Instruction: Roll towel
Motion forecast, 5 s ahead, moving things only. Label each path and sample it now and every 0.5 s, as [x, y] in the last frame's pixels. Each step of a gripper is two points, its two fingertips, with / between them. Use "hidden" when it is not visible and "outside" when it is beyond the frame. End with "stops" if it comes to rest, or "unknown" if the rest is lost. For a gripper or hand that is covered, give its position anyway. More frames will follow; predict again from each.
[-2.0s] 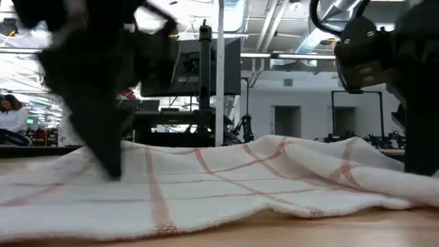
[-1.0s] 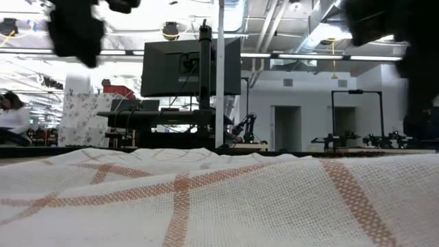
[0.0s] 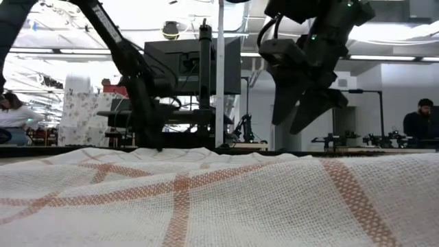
robot's left gripper: [156, 147]/[160, 145] [173, 139]/[174, 139] [209, 114]/[209, 114] [212, 98]/[214, 95] [214, 129]/[216, 123] [211, 153]/[210, 152] [209, 146]/[207, 147] [204, 153]/[202, 154] [202, 152]/[202, 152] [205, 131]/[205, 131] [187, 120]/[187, 120]
robot's right gripper: [277, 124]/[292, 133] [290, 130]/[303, 137] [301, 134]/[310, 139] [305, 135]/[313, 140] [305, 135]/[315, 140] [305, 135]/[315, 140] [306, 135]/[315, 140] [305, 135]/[314, 140] [305, 135]/[314, 139] [310, 137]/[318, 141] [318, 151]/[328, 153]

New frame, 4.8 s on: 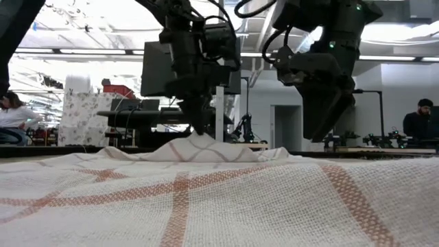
robot's left gripper: [202, 127]/[202, 127] [171, 111]/[171, 111] [155, 113]/[156, 113] [157, 99]/[158, 96] [150, 113]/[150, 105] [150, 117]/[150, 109] [196, 94]/[197, 86] [166, 46]/[160, 24] outside outside outside
robot's right gripper: [309, 139]/[317, 143] [312, 151]/[323, 155] [305, 150]/[318, 154] [304, 133]/[312, 142] [306, 165]/[313, 167] [298, 152]/[306, 155] [280, 79]/[284, 95] outside/[398, 37] outside outside outside

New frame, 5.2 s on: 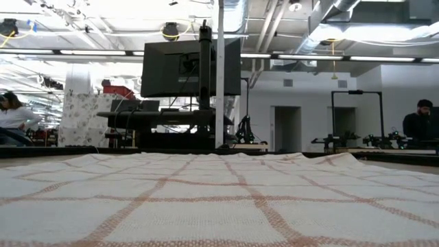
white towel with red checks: [219, 200] [219, 200] [220, 189] [221, 128] [221, 102] [215, 122] [195, 127] [193, 148] [192, 153] [191, 146] [180, 145]
robot's left gripper: outside outside outside outside outside outside [68, 27]/[68, 27] [86, 103]/[86, 103] [98, 119]/[98, 119] [112, 101]/[112, 101] [111, 105]/[111, 105]
robot's right gripper: outside outside outside outside outside outside [329, 79]/[329, 79] [293, 115]/[293, 115] [280, 144]/[280, 144] [279, 117]/[279, 117] [274, 133]/[274, 133]

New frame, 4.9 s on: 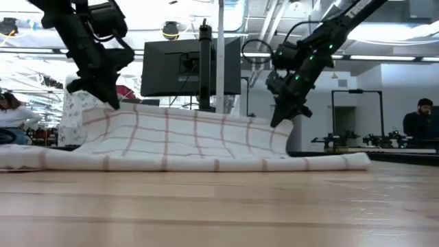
white towel with red checks: [181, 145] [176, 148] [177, 157] [177, 160] [177, 160] [172, 160] [173, 160] stops
robot's left gripper: [114, 103]/[114, 103] [111, 111]/[111, 111] [106, 111]/[112, 110] [115, 106]/[122, 103] [122, 125]/[129, 122] [93, 149]/[102, 149] [72, 147]/[81, 149] [111, 130]/[119, 128] [135, 118]/[143, 111] [135, 117]/[143, 109] [132, 140]/[141, 133]
robot's right gripper: [275, 127]/[275, 127] [273, 138]/[273, 138] [275, 137]/[280, 139] [269, 118]/[275, 124] [266, 128]/[271, 135] [278, 146]/[284, 153] [312, 166]/[318, 171] [266, 122]/[273, 130] [232, 138]/[240, 145] [230, 141]/[237, 147] [228, 141]/[236, 147]

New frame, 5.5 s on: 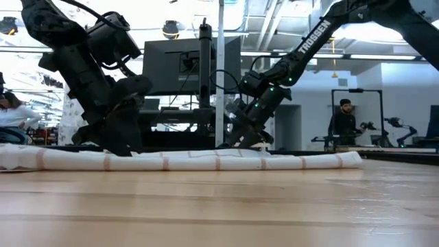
white towel with red checks: [178, 160] [178, 160] [178, 160] [175, 160] [178, 159] [178, 159] [178, 160] [184, 162] [202, 165] [216, 168] [215, 168]
robot's left gripper: [133, 154]/[142, 147] [135, 152]/[144, 145] [137, 150]/[147, 143] [137, 150]/[147, 142] [148, 135]/[157, 126] [178, 107]/[185, 101] [174, 131]/[180, 129] [145, 156]/[151, 154] [165, 145]/[173, 139] [172, 117]/[174, 116] [175, 151]/[172, 151]
robot's right gripper: [229, 145]/[236, 150] [237, 140]/[243, 145] [238, 149]/[245, 152] [230, 151]/[237, 154] [223, 130]/[229, 136] [245, 132]/[250, 139] [245, 156]/[253, 161] [265, 171]/[272, 174] [281, 146]/[283, 148] [277, 130]/[280, 135] [264, 157]/[271, 163]

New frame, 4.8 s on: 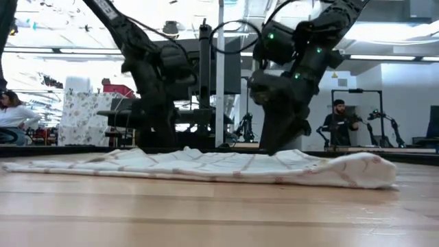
white towel with red checks: [216, 168] [216, 168] [218, 168] [218, 167] [219, 168] [225, 168] stops
robot's left gripper: [177, 140]/[175, 139] [162, 154]/[158, 154] [168, 140]/[167, 139] [152, 133]/[149, 130] [131, 154]/[128, 152] [171, 122]/[170, 119] [188, 115]/[189, 111] [141, 107]/[134, 95] [112, 97]/[89, 93] [126, 146]/[101, 155] [138, 158]/[123, 173]
robot's right gripper: [263, 148]/[269, 154] [275, 168]/[281, 172] [259, 154]/[265, 158] [262, 152]/[266, 154] [290, 172]/[291, 172] [262, 135]/[266, 139] [278, 115]/[278, 126] [327, 89]/[321, 99] [366, 98]/[339, 101] [351, 161]/[325, 151] [348, 168]/[326, 158]

